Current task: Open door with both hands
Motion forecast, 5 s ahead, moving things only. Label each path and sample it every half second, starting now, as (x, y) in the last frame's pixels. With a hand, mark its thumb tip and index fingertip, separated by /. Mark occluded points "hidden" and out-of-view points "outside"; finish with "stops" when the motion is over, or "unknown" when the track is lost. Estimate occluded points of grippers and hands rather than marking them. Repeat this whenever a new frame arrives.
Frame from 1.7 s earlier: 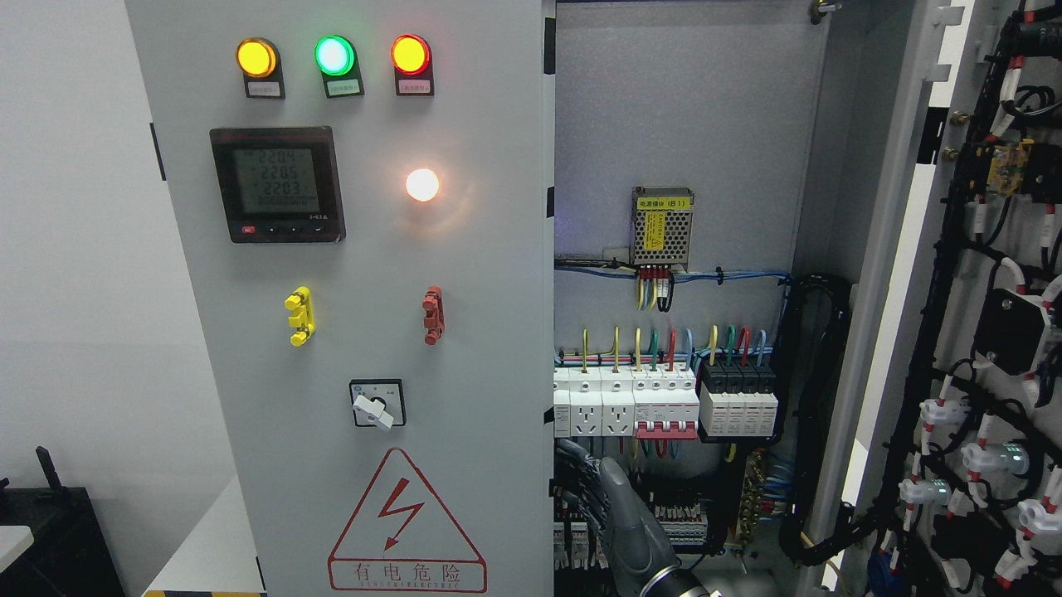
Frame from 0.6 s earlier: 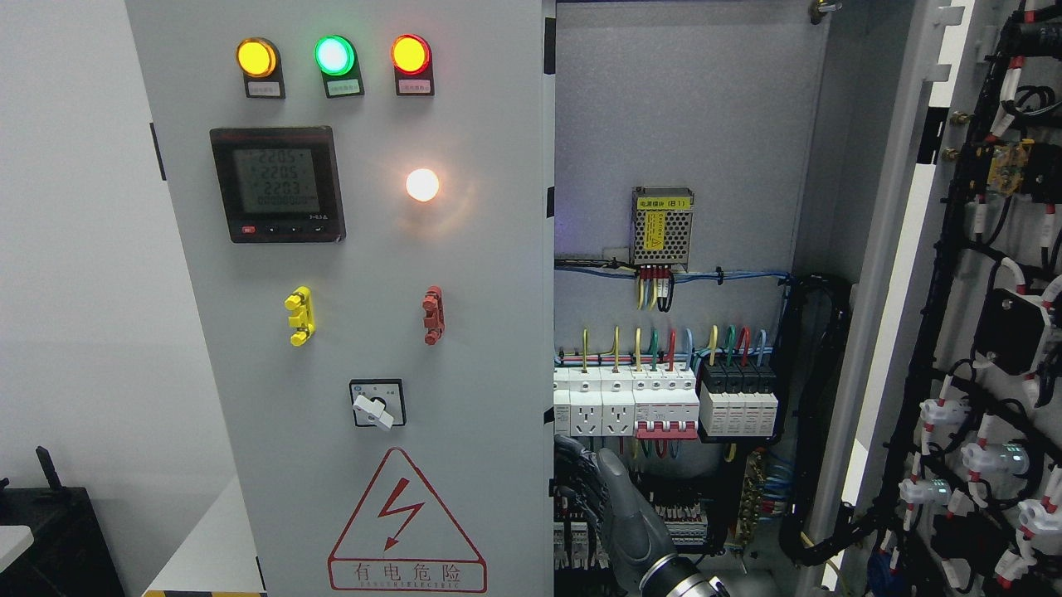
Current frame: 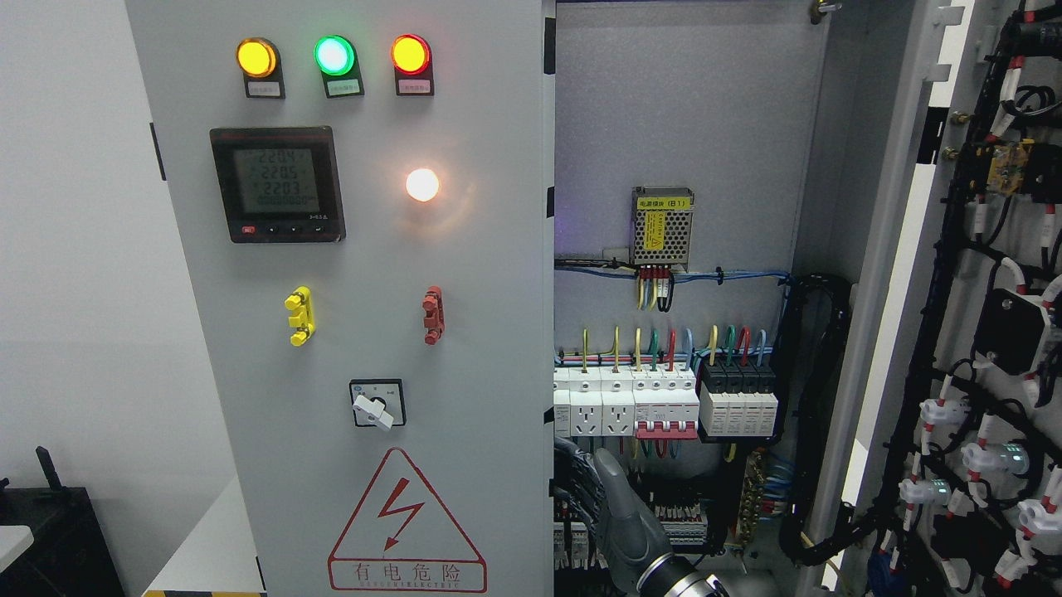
right robot hand: (602, 453)/(544, 441) (601, 452)/(543, 441) (601, 451)/(542, 441) (600, 451)/(541, 443) (597, 451)/(539, 443) (595, 451)/(538, 443) (591, 454)/(534, 447) (589, 457)/(530, 452) (583, 464)/(526, 460) (574, 471)/(523, 469) (563, 480)/(514, 482)

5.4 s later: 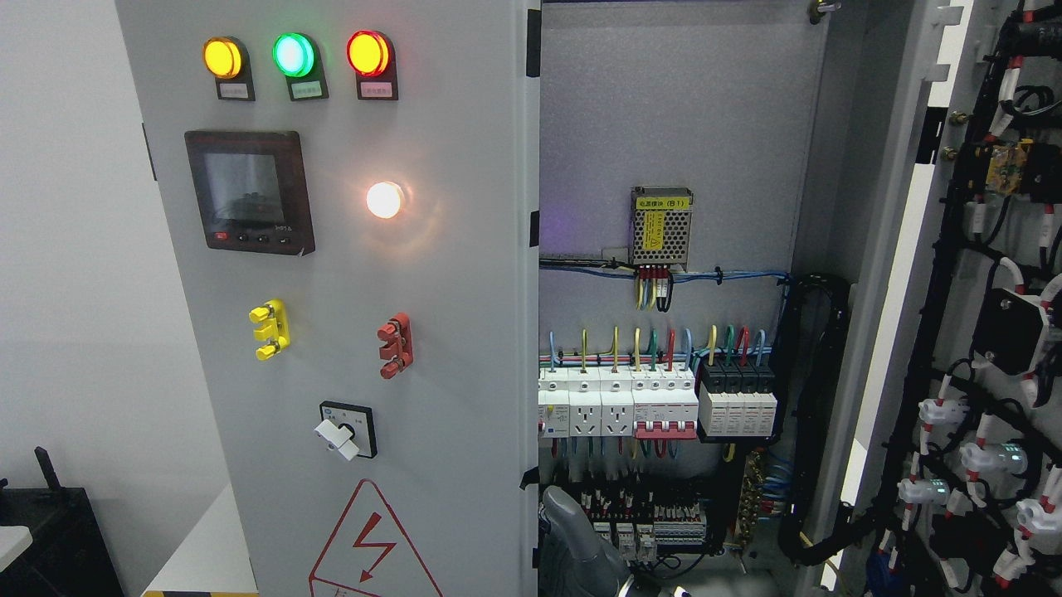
grey cabinet door with indicator lamps and meter: (353, 302) (347, 305) (338, 309) (327, 311) (315, 313) (296, 316) (270, 319) (246, 321) (218, 323) (190, 323) (167, 323)
right robot hand: (551, 489)/(504, 493) (534, 497)/(491, 506) (520, 510)/(476, 521) (505, 529)/(461, 540) (484, 552)/(442, 563) (462, 575)/(421, 584) (451, 587)/(408, 594) outside outside outside outside

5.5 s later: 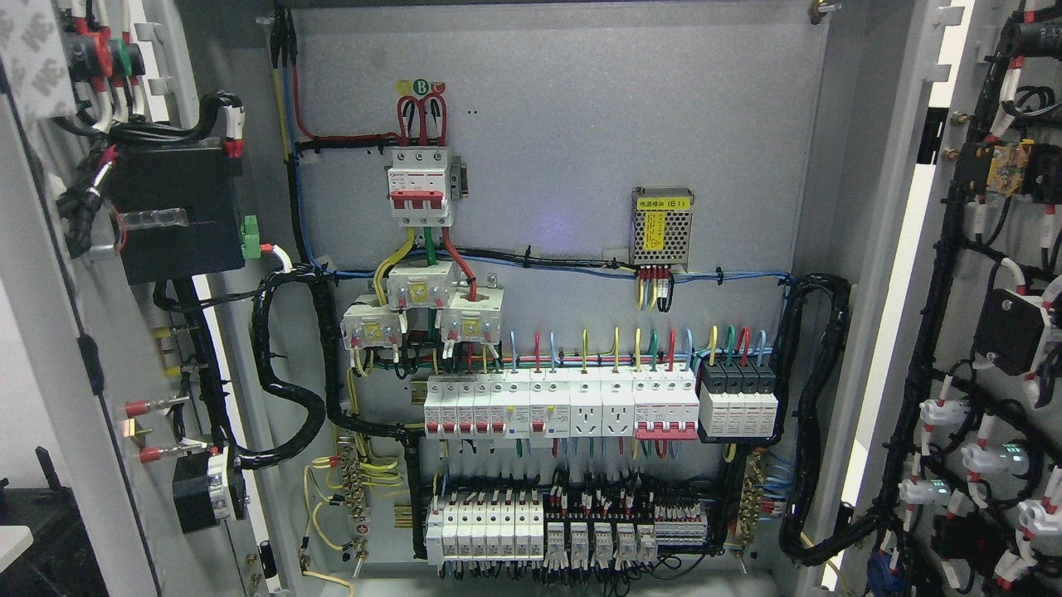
grey cabinet door with indicator lamps and meter: (143, 323) (126, 322) (113, 321) stops

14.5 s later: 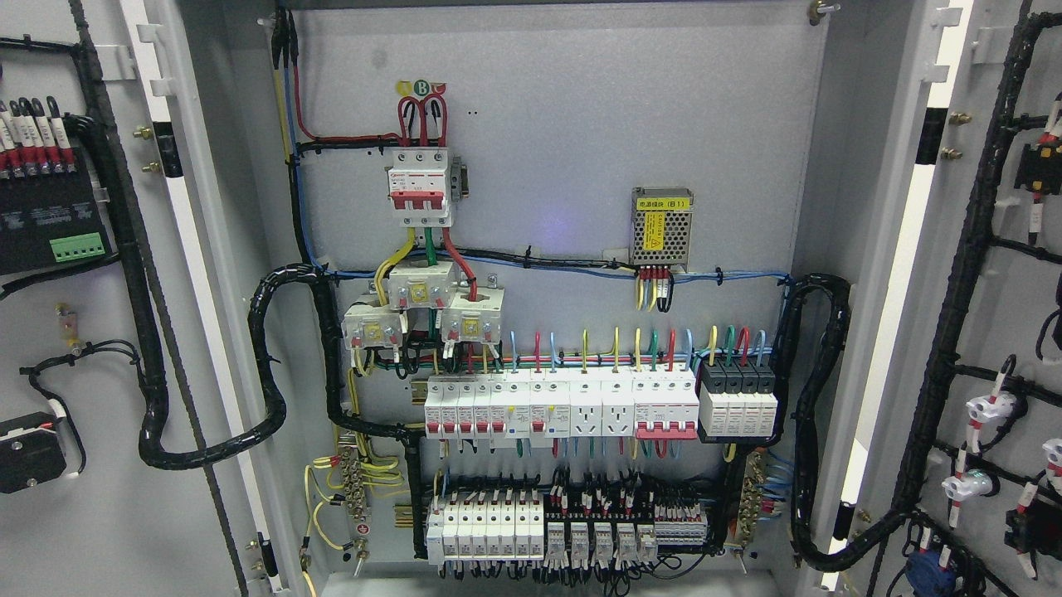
left robot hand: outside outside outside (0, 559)/(10, 531) (25, 561)/(36, 554) (61, 573)/(61, 575) (91, 582)/(75, 594) outside outside outside outside

